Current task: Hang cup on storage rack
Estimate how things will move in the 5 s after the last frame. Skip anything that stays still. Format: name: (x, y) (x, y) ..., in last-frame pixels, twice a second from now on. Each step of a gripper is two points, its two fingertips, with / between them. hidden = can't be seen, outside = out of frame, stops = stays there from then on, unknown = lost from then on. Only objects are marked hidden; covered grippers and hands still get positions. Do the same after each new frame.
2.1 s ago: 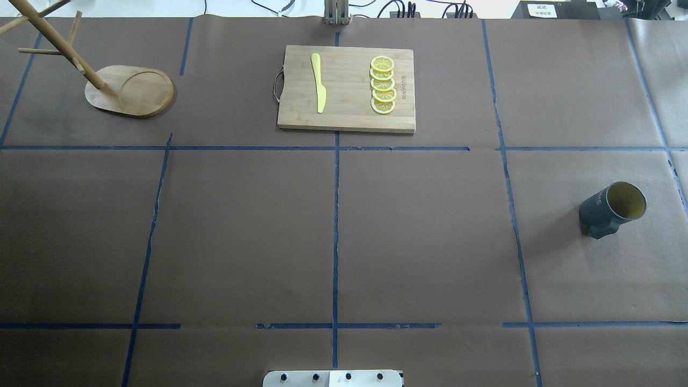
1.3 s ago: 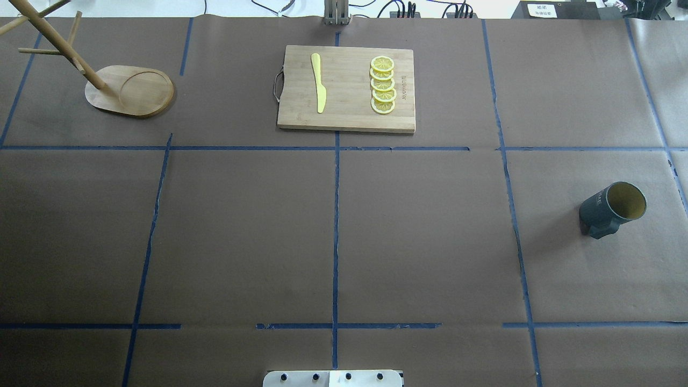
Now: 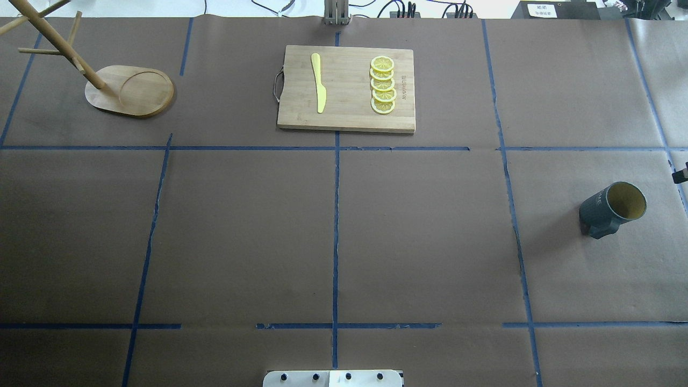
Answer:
dark teal cup: (613, 209) (613, 209) (612, 209) (604, 209) (531, 182) (430, 178) (361, 180) (346, 181) (336, 189) stops
robot's right gripper: (676, 180)/outside (633, 195)/(666, 196) (621, 209)/(652, 208) (621, 207)/(627, 207) (554, 176)/(556, 176) (430, 182)/(432, 183) (371, 186)/(372, 186) (360, 186)/(361, 187) (353, 196)/(355, 197) (344, 197)/(358, 207) (387, 144)/(425, 172)

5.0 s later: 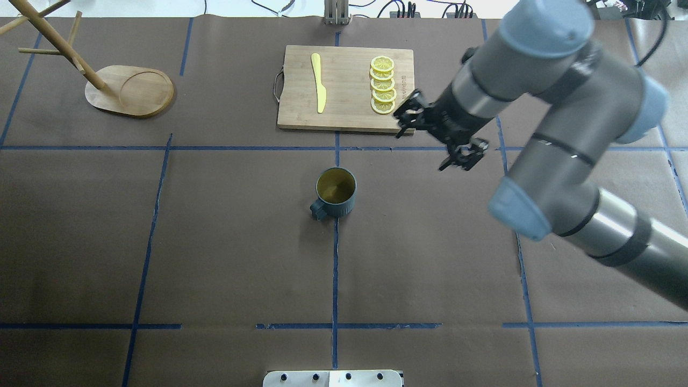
robot's left gripper: outside (3, 167)/(23, 190) (130, 151)/(149, 176) (224, 163)/(250, 189) (271, 196)/(302, 223) (293, 208)/(324, 232) (296, 210)/(326, 232) (295, 209)/(324, 230) (300, 206)/(327, 226) (302, 204)/(326, 222) (306, 206)/(323, 218)
robot's right gripper: (396, 140)/(434, 169) (519, 109)/(559, 136) (614, 137)/(657, 152) (652, 147)/outside (654, 146)/outside stops

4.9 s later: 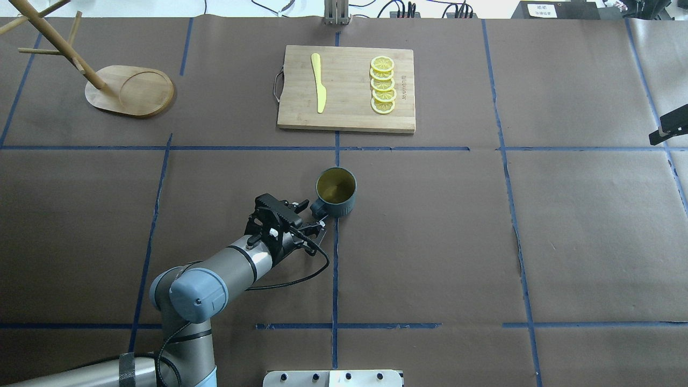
dark teal cup: (335, 193) (335, 193) (338, 188) (328, 149) (299, 105) (240, 63) (179, 33) (131, 26) (119, 7) (109, 1) (100, 3)
robot's left gripper: (305, 205)/(324, 219) (307, 206)/(322, 217) (315, 205)/(322, 210) (312, 169)/(320, 174) (289, 131)/(296, 131) (241, 90)/(242, 83) (190, 62)/(186, 52) (139, 47)/(135, 37) (123, 17)/(117, 7) (113, 8)/outside (104, 11)/(96, 1)

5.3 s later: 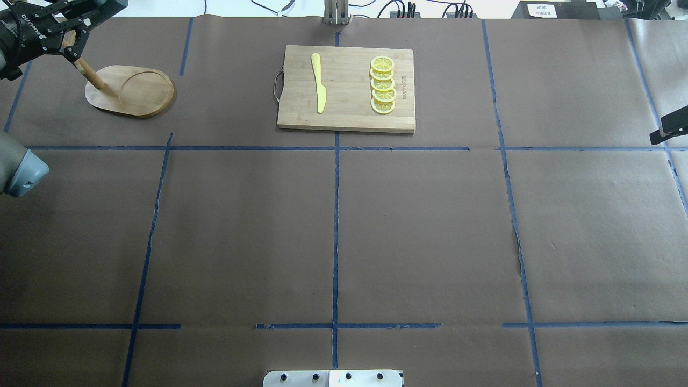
dark teal cup: (95, 4) (82, 12) (76, 17) stops
robot's left gripper: (97, 13)/(89, 3) (84, 19)/(77, 9) (77, 27)/(70, 17) (76, 32)/(69, 22) (81, 45)/(62, 17) (58, 83)/(33, 37) (12, 109)/(17, 83) outside/(8, 117) outside outside outside
robot's right gripper: (652, 142)/outside (652, 141)/outside (652, 141)/outside (652, 141)/outside (652, 141)/outside (652, 141)/outside (651, 140)/outside (653, 140)/outside (676, 154)/outside outside outside

